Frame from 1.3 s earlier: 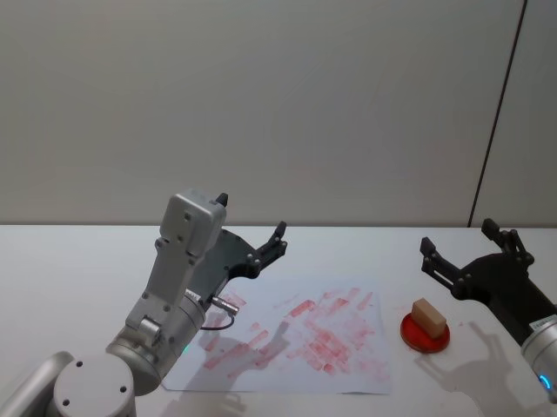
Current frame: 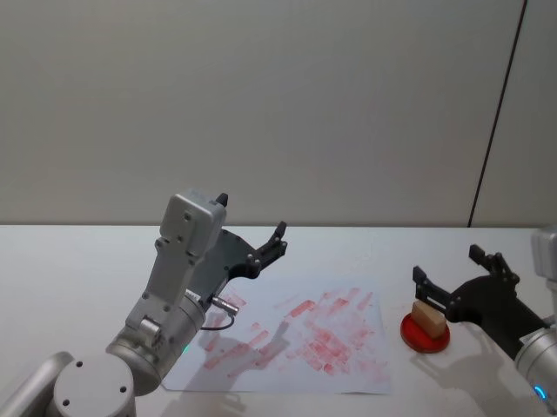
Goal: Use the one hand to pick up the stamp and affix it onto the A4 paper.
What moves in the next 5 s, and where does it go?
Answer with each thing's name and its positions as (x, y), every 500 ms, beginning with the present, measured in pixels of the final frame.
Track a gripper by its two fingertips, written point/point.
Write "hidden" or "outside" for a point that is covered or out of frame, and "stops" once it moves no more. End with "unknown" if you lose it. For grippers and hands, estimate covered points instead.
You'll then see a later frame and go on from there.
wooden stamp: (429, 318) (429, 318) (429, 318) (429, 318) (415, 307) (402, 297) (387, 293) (366, 315) (366, 320) (366, 326) (369, 329)
robot's right gripper: (417, 272)/(470, 250) (413, 299)/(461, 276) (408, 316)/(455, 293) (412, 320)/(442, 305) (420, 312)/(431, 307) (413, 289)/(423, 284) (380, 289)/(390, 283) (359, 314)/(369, 307) (356, 332)/(366, 325) (357, 336)/(366, 329) (360, 319)/(369, 312)

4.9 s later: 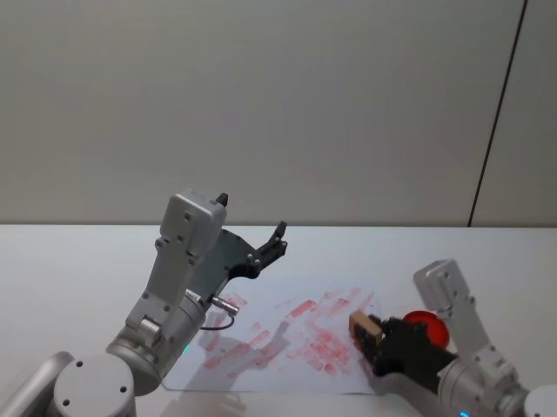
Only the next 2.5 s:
wooden stamp: (366, 330) (384, 324) (403, 318) (418, 314) stops
robot's right gripper: (358, 328)/(368, 321) (379, 294)/(389, 287) (403, 302)/(413, 296) (412, 315)/(422, 309) (401, 308)/(431, 292) unknown

